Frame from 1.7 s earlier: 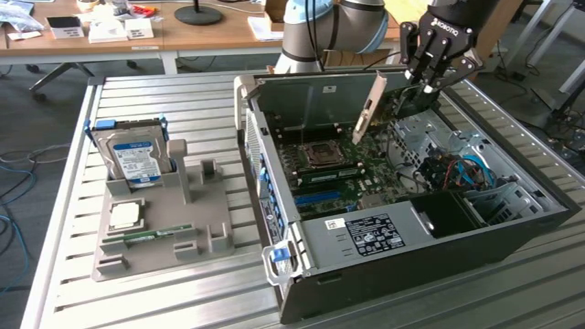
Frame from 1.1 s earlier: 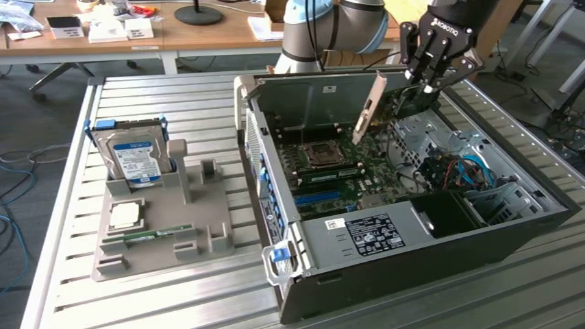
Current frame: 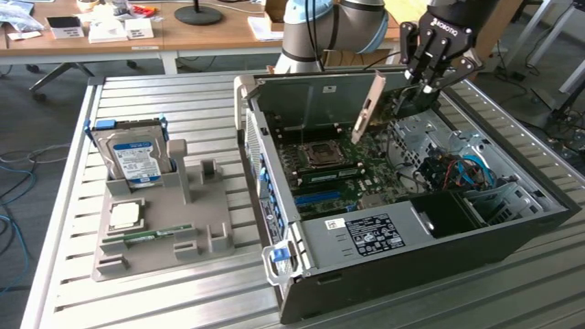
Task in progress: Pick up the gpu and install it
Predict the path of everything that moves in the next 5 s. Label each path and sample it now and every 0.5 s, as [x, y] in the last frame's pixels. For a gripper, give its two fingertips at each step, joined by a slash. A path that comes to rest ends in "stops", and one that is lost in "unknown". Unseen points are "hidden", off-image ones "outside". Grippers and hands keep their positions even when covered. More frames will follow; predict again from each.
graphics card with metal bracket: [395, 106] [394, 106] [392, 106] [391, 105] [390, 104] [389, 104] [389, 105] [388, 106] [385, 107] [383, 108] [381, 109]

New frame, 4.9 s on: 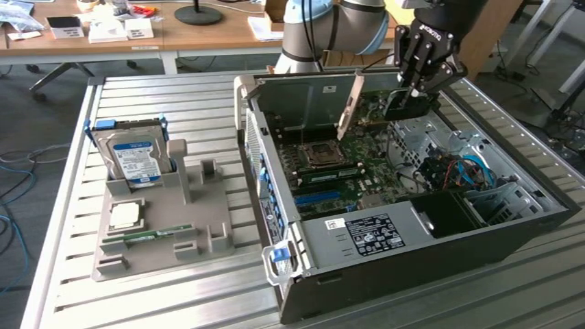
graphics card with metal bracket: [381, 109] [381, 110] [380, 110] [380, 111] [379, 112] [379, 112] [376, 113] [374, 114] [371, 116] [369, 118] [366, 120]
gripper: [400, 99]/[406, 105] [400, 99]/[406, 106] [400, 100]/[406, 107] [399, 101]/[405, 108] [398, 103]/[404, 109] [398, 103]/[404, 110] [398, 103]/[403, 110] [394, 105]/[400, 111] [392, 106]/[397, 113] stops

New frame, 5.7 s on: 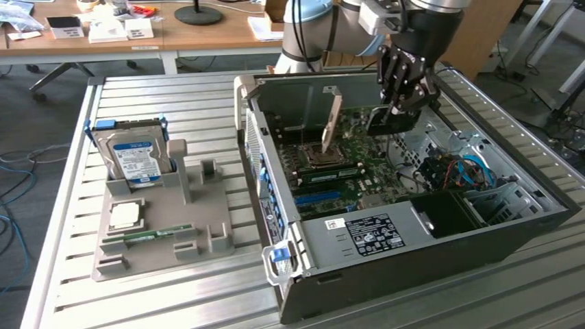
graphics card with metal bracket: [363, 123] [358, 127] [353, 131] [351, 134] [350, 137] [348, 140] [347, 142] stops
gripper: [384, 115]/[388, 122] [380, 119]/[384, 126] [374, 122]/[378, 129] [371, 125]/[375, 132] [371, 129]/[375, 136] [370, 133]/[373, 140] [369, 134]/[373, 141] stops

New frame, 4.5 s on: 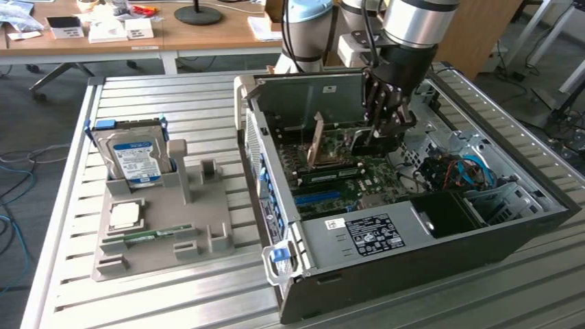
graphics card with metal bracket: [346, 144] [346, 145] [346, 146] [345, 148] [344, 151] [343, 154] [343, 156] [342, 158] [340, 161] [336, 164] [334, 167]
gripper: [368, 137]/[372, 144] [368, 138]/[371, 145] [368, 138]/[371, 145] [367, 140]/[370, 147] [365, 143]/[369, 150] [364, 146]/[367, 153] [363, 148]/[367, 155] [364, 150]/[367, 157] [361, 153]/[364, 160] [358, 156]/[361, 164] [355, 159]/[358, 166]

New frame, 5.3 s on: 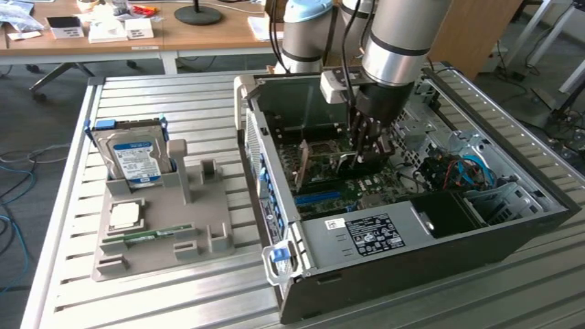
graphics card with metal bracket: [333, 168] [332, 170] [331, 172] [330, 174] [329, 176] [328, 177] [327, 178] [325, 179] [324, 180] stops
gripper: [354, 160]/[357, 167] [352, 162]/[355, 169] [351, 164]/[354, 171] [351, 165]/[354, 173] [349, 168]/[352, 175] [348, 168]/[352, 175] [345, 169]/[348, 177] [345, 170]/[348, 178] [343, 172]/[346, 179] stops

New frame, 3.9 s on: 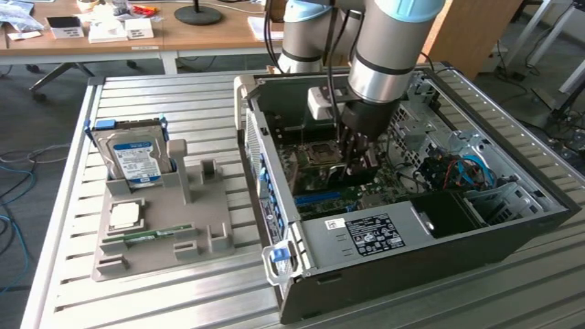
graphics card with metal bracket: [324, 180] [323, 181] [322, 182] [321, 183] [319, 184] [319, 185] [318, 185] [318, 185] stops
gripper: [344, 171]/[347, 179] [342, 173]/[345, 180] [341, 174]/[344, 181] [340, 174]/[343, 182] [339, 175]/[342, 183] [337, 176]/[340, 183] [337, 176]/[340, 184] [336, 177]/[339, 184] stops

